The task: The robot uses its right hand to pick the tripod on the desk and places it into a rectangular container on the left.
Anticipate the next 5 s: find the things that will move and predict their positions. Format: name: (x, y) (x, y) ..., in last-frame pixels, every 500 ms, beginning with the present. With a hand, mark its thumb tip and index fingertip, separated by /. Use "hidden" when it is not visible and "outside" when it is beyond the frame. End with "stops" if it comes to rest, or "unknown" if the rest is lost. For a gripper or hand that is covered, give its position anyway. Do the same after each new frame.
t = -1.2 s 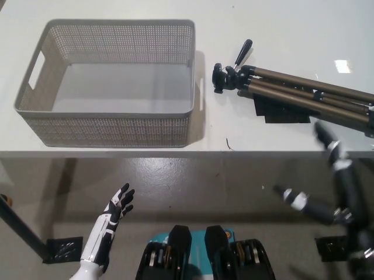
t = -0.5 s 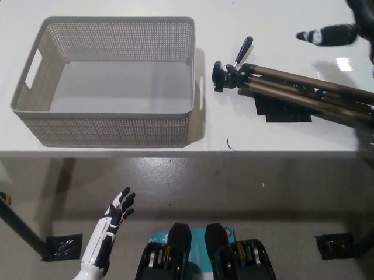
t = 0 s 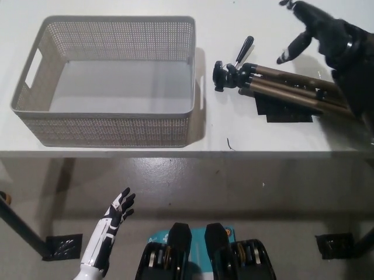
bronze and black folded tripod: (311, 95) (311, 95) (311, 94) (313, 95) (317, 94) (323, 91) (328, 76) (330, 26) (272, 0) (204, 20) (175, 47)
left robot hand: (122, 194)/(129, 188) (123, 198)/(130, 192) (122, 201)/(129, 194) (120, 202)/(127, 196) (117, 202)/(125, 195) (117, 202)/(125, 196) (117, 202)/(125, 196) (117, 203)/(125, 197) (118, 207)/(126, 201) (121, 210)/(128, 204) (124, 210)/(131, 204)
right robot hand: (278, 62)/(279, 3) (259, 64)/(258, 10) (272, 91)/(271, 44) (283, 115)/(281, 72) (285, 110)/(288, 72) (286, 97)/(298, 61) (292, 77)/(303, 38) (286, 26)/(298, 12) (230, 1)/(241, 0) (166, 20)/(169, 0) (129, 43)/(128, 0)

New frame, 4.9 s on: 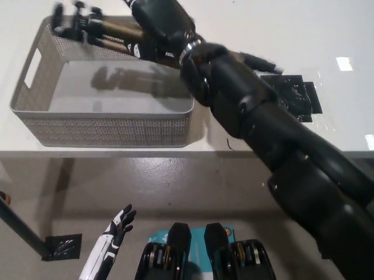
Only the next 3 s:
bronze and black folded tripod: (165, 47) (193, 48) (193, 48) (192, 48) stops
left robot hand: (123, 211)/(131, 205) (127, 208)/(135, 202) (131, 208)/(139, 203) (131, 210)/(139, 205) (131, 212)/(139, 207) (130, 211)/(137, 206) (125, 197)/(133, 191)
right robot hand: (127, 47)/(122, 0) (133, 37)/(140, 0) outside outside (320, 148)/(365, 83) (307, 220)/(348, 142) (244, 244)/(278, 188)

